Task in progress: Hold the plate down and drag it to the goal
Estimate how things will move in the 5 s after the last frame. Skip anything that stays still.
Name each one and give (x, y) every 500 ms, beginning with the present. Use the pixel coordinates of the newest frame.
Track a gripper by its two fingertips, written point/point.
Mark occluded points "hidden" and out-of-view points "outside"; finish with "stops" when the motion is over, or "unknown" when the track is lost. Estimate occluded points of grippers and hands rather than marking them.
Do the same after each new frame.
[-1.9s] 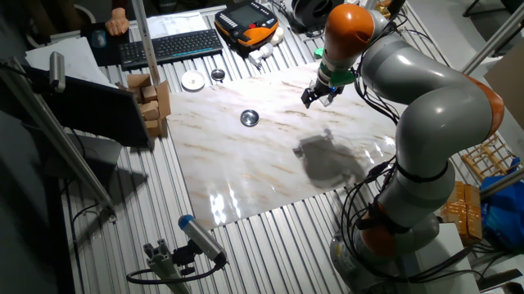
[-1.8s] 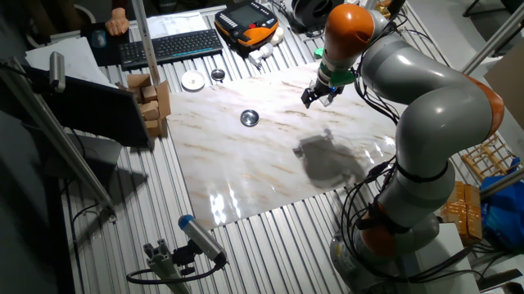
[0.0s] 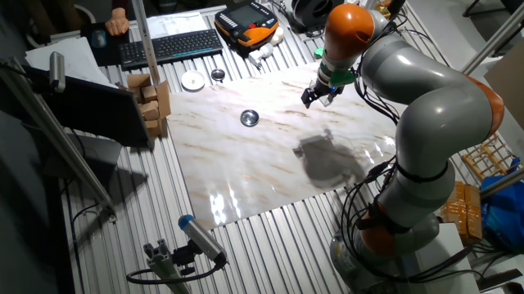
gripper: (306, 107)/(327, 102) (306, 107)/(327, 102) (306, 107)/(327, 102) (306, 107)/(327, 102) (310, 107)/(322, 104) (313, 106)/(317, 105) (314, 106)/(314, 106) (310, 108)/(310, 108) (304, 111)/(304, 111) (295, 116)/(295, 116) (288, 118)/(288, 118)

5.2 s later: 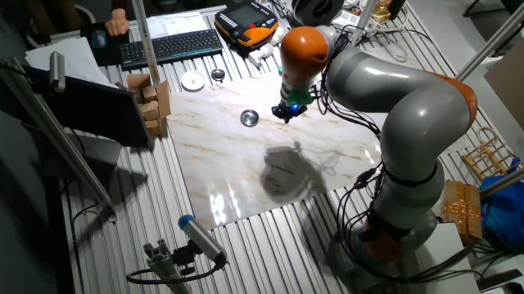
gripper: (286, 121)/(286, 121) (284, 124)/(284, 124) (284, 125)/(284, 125) (284, 125)/(284, 125) (284, 125)/(284, 125) (284, 125)/(284, 125) (273, 123)/(273, 123) (263, 124)/(263, 124) (258, 125)/(258, 125) stops

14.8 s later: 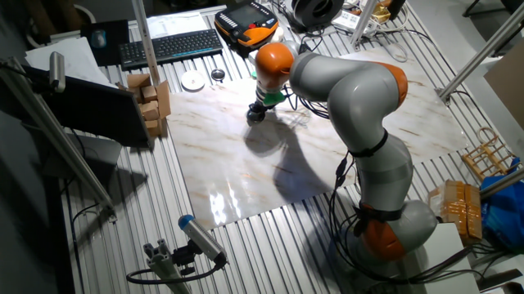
small round metal plate: (255, 116) (257, 115) (259, 115) (260, 115) (264, 114) (268, 114) (270, 113) (272, 112) (273, 112) stops
gripper: (260, 114)/(260, 114) (262, 114)/(262, 114) (263, 114)/(263, 114) (266, 113)/(266, 113) (269, 112)/(269, 112) (272, 111)/(272, 111) (274, 110)/(274, 110) (277, 109)/(277, 109) stops

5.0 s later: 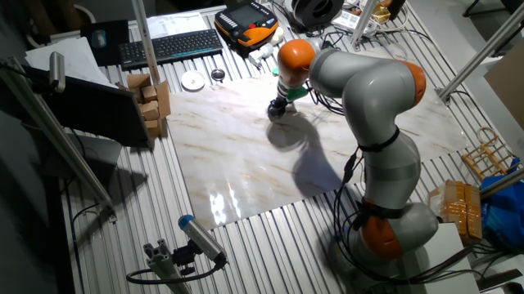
small round metal plate: (276, 111) (279, 111) (282, 110) (283, 109) (283, 109) (285, 109) (286, 109) (289, 108) stops
gripper: (281, 109)/(281, 109) (283, 108)/(283, 108) (286, 107)/(286, 107) (288, 106)/(288, 106) (288, 107)/(288, 107) (289, 106)/(289, 106) (291, 105)/(291, 105) (293, 105)/(293, 105) stops

